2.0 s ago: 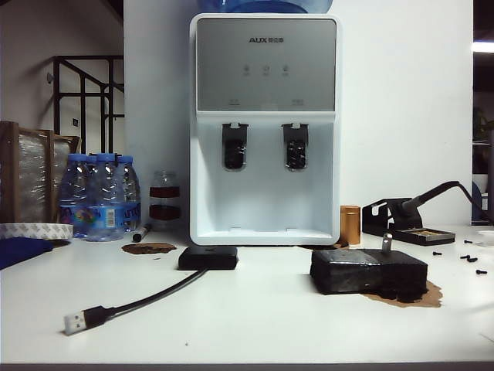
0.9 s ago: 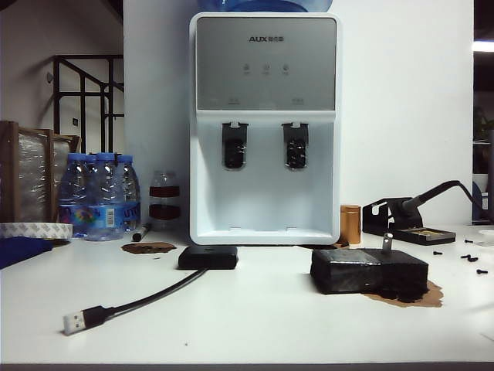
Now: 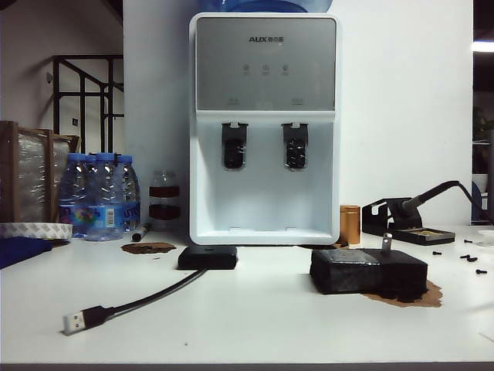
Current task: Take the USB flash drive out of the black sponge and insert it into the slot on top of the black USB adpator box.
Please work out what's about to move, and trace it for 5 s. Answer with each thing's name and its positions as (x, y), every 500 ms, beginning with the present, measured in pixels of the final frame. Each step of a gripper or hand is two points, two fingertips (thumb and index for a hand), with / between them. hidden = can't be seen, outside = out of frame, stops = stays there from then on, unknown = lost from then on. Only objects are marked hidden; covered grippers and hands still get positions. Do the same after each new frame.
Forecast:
robot's left gripper: outside outside outside (231, 18)/(231, 18) (232, 108)/(232, 108) (277, 183)/(277, 183) (323, 193)/(323, 193) (337, 237)/(337, 237) (347, 239)/(347, 239) (345, 253)/(345, 253) (343, 253)/(343, 253)
robot's right gripper: outside outside outside outside/(414, 8) (384, 91)/(426, 116) (406, 124)/(452, 147) (387, 186)/(433, 206) (346, 218)/(389, 236) (349, 225)/(393, 238) (371, 232)/(373, 232) (367, 211)/(369, 212)

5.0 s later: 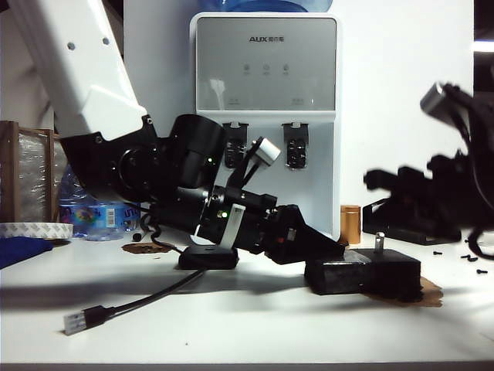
silver USB flash drive: (379, 243) (379, 243) (379, 243) (379, 243) (379, 243) hidden hidden hidden hidden (381, 99) (382, 79)
robot's left gripper: (343, 253)/(343, 253) (343, 253)/(343, 253) (343, 253)/(343, 253) (341, 253)/(341, 253) (341, 253)/(341, 253) (341, 253)/(341, 253) (341, 253)/(341, 253) (341, 253)/(341, 253) (339, 252)/(339, 252) (322, 247)/(322, 247) (278, 118)/(278, 118)
robot's right gripper: (368, 217)/(370, 218) (363, 115)/(365, 116) (366, 73)/(369, 75) (351, 197)/(388, 204) (355, 234)/(393, 238) (352, 250)/(390, 254) (353, 238)/(377, 242) (359, 246)/(362, 247) (356, 218)/(359, 219) (367, 114)/(370, 115) outside/(364, 1)

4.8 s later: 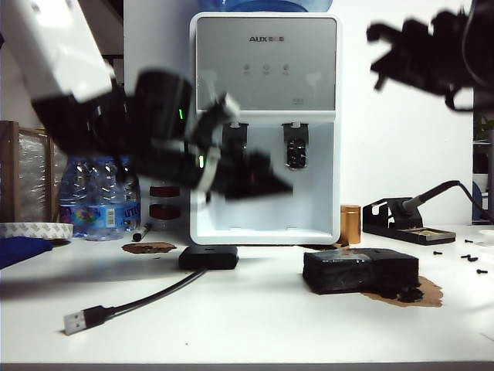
silver USB flash drive: (382, 79) hidden hidden hidden (219, 117) (209, 184) (213, 208) (215, 239) (212, 235) (210, 233) (210, 239)
robot's left gripper: (294, 194)/(294, 194) (235, 7)/(235, 7) outside (48, 65)/(48, 65) (43, 90)/(43, 90) (50, 101)/(50, 101) (50, 101)/(50, 101) (50, 101)/(50, 101) (50, 101)/(50, 101) (50, 102)/(50, 102) (53, 98)/(53, 98)
robot's right gripper: (370, 69)/(373, 70) outside outside outside/(244, 3) (202, 104)/(203, 106) (189, 183)/(190, 185) (194, 200)/(195, 201) (198, 245)/(200, 247) (191, 217)/(193, 218) (190, 224)/(192, 224) (192, 235)/(193, 235)

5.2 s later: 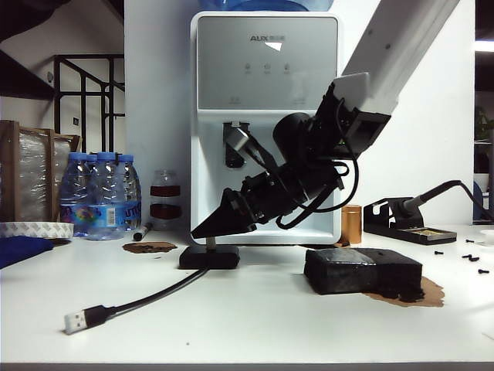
robot's left gripper: (54, 96)/(54, 96) (54, 97)/(54, 97) (54, 97)/(54, 97) (55, 114)/(55, 114) (58, 111)/(58, 111) (57, 111)/(57, 111) (57, 111)/(57, 111) (57, 111)/(57, 111) (56, 114)/(56, 114) (54, 119)/(54, 119) (53, 120)/(53, 120)
robot's right gripper: (195, 236)/(196, 236) (199, 235)/(200, 235) (196, 221)/(197, 221) (193, 233)/(194, 233) (194, 236)/(195, 236) (200, 241)/(201, 241) (207, 243)/(208, 242) (209, 246)/(210, 245) (204, 258)/(205, 257) (203, 260)/(204, 259) (199, 262)/(207, 254)

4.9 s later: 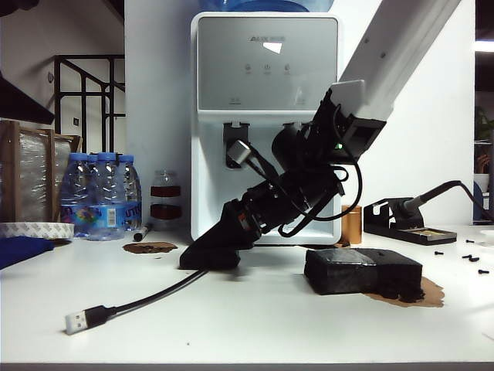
robot's left gripper: (53, 120)/(53, 120) (54, 122)/(54, 122) (57, 119)/(57, 119) (58, 113)/(58, 113) (55, 93)/(55, 93) (54, 79)/(54, 79) (50, 36)/(50, 36) outside outside stops
robot's right gripper: (198, 261)/(205, 254) (205, 266)/(216, 257) (207, 237)/(220, 231) (207, 202)/(219, 198) (214, 164)/(225, 163) (222, 105)/(229, 107) (237, 57)/(239, 58) (261, 4)/(262, 5) outside outside outside

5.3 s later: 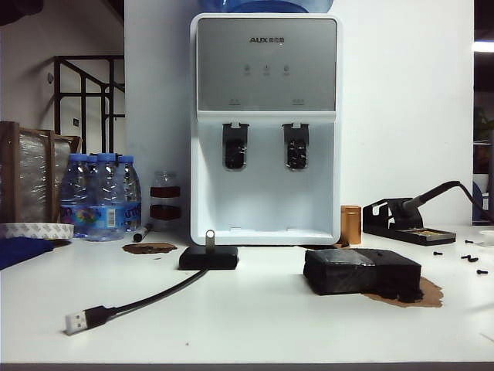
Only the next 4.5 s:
human hand: outside (139, 120)/(157, 124) (80, 52)/(91, 58) (182, 152)/(186, 160) (203, 221)/(203, 228) (206, 231)/(210, 231) (272, 175)/(283, 184) (316, 185)/(339, 186) (274, 152)/(280, 153) (193, 166)/(192, 172)

